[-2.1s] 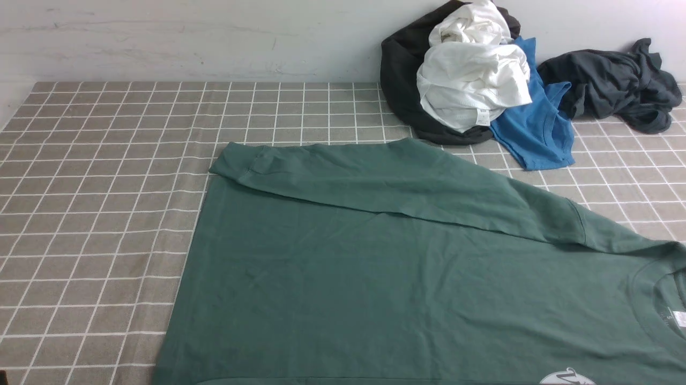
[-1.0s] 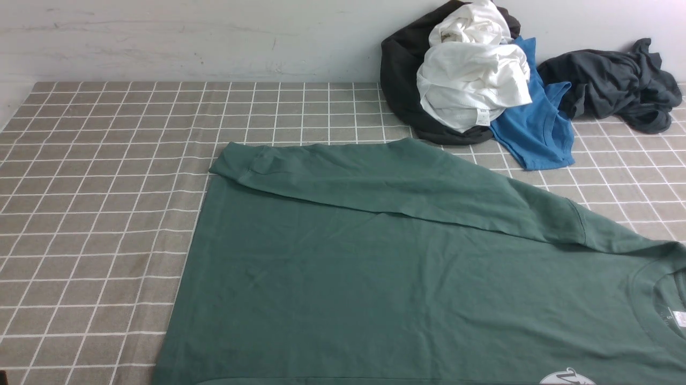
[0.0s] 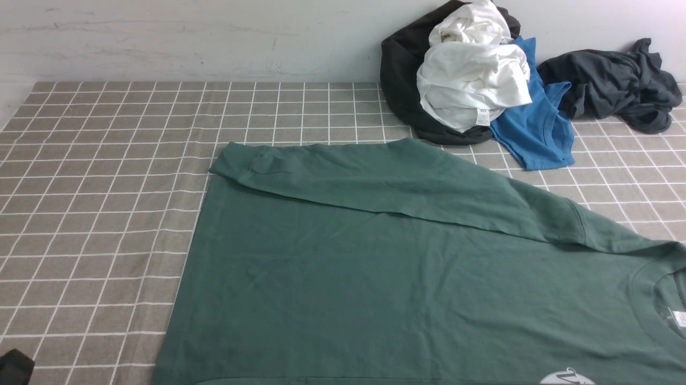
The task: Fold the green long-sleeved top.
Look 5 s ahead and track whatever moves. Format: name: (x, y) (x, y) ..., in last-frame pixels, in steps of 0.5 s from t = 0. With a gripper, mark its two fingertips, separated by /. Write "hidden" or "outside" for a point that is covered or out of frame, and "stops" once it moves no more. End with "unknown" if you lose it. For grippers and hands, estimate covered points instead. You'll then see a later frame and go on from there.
robot's left gripper: (16, 366)/(16, 366) (29, 351)/(29, 351) (39, 324)/(39, 324) outside (191, 382)/outside outside (228, 267)/(230, 269) (232, 253)/(244, 263) (218, 162)/(254, 172) (242, 175)/(268, 181) (246, 175)/(248, 175)
robot's right gripper: outside outside outside outside outside (597, 382)/(597, 382) (598, 382)/(598, 382) (605, 380)/(605, 380) (583, 296)/(583, 296) (569, 297)/(569, 297) (568, 297)/(568, 297)

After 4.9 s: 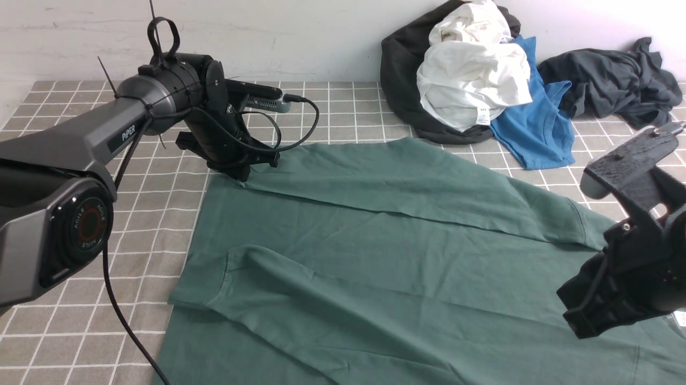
green long-sleeved top: (407, 282) (407, 288) (407, 294) (407, 295) (407, 295) (407, 295) (398, 298) (386, 301) (386, 301) (386, 301) (384, 288)
robot's left gripper: (247, 177)/(248, 177) (226, 158)/(227, 159) (191, 308)/(193, 309) (149, 353)/(182, 370) outside outside outside outside outside outside outside
robot's right gripper: (568, 297)/(568, 297) (567, 292)/(567, 292) (564, 299)/(564, 299) (602, 356)/(602, 356) (625, 361)/(625, 361) (622, 362)/(622, 362) (622, 362)/(622, 362) outside outside outside outside/(600, 384)

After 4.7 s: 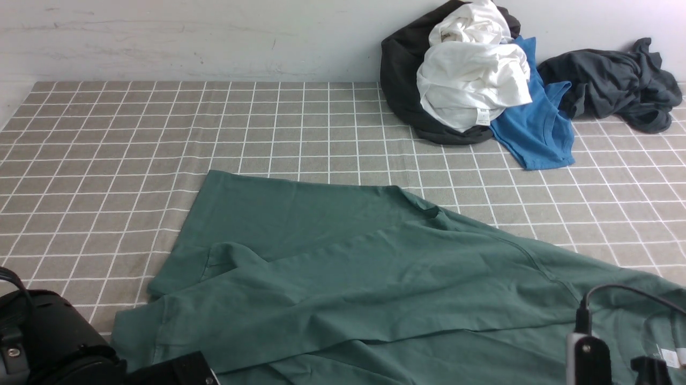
green long-sleeved top: (386, 301) (383, 277) (381, 254) (381, 254) (381, 255) (380, 254) (379, 253) (379, 253) (380, 253) (425, 251) (459, 247)
robot's left gripper: outside (139, 285)/(141, 287) (185, 167)/(186, 168) (194, 157)/(210, 173) (183, 176)/(205, 187) (202, 188)/(202, 188) (202, 205)/(202, 205) (214, 250)/(214, 250) (215, 249)/(215, 249) (205, 236)/(205, 236) (166, 164)/(166, 164)
robot's right gripper: outside (597, 286)/(598, 284) (540, 211)/(541, 210) (526, 202)/(542, 189) (421, 253)/(436, 240) (463, 171)/(482, 167) (572, 167)/(596, 160) (677, 273)/outside (638, 301)/(685, 308) outside (634, 74)/(639, 73)

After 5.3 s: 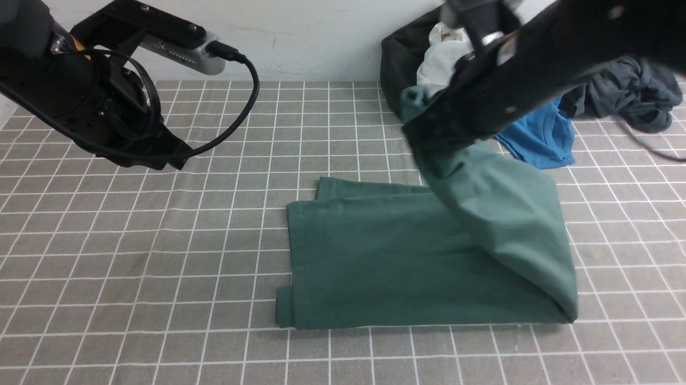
green long-sleeved top: (439, 244) (422, 257) stops
robot's left gripper: (162, 158)/(162, 159) (161, 162)/(161, 162) (161, 164)/(161, 164) (161, 163)/(161, 163) (169, 169)/(169, 169) (171, 189)/(171, 189) (75, 308)/(75, 308) (21, 338)/(21, 338) stops
robot's right gripper: (428, 138)/(432, 137) (324, 235)/(341, 227) (377, 227)/(412, 207) (341, 263)/(373, 236) (460, 208)/(494, 192) (487, 188)/(521, 179) (572, 74)/(610, 66) (664, 109)/(665, 109) outside outside outside

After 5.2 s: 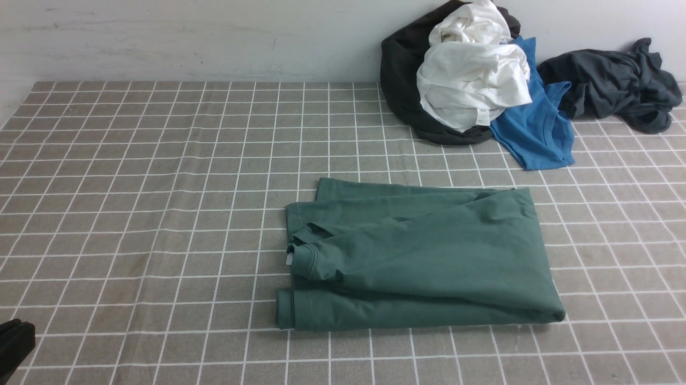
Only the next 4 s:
robot's left gripper: (20, 338)/(21, 338) (20, 338)/(21, 338) (20, 338)/(21, 338) (20, 336)/(21, 336) outside outside stops

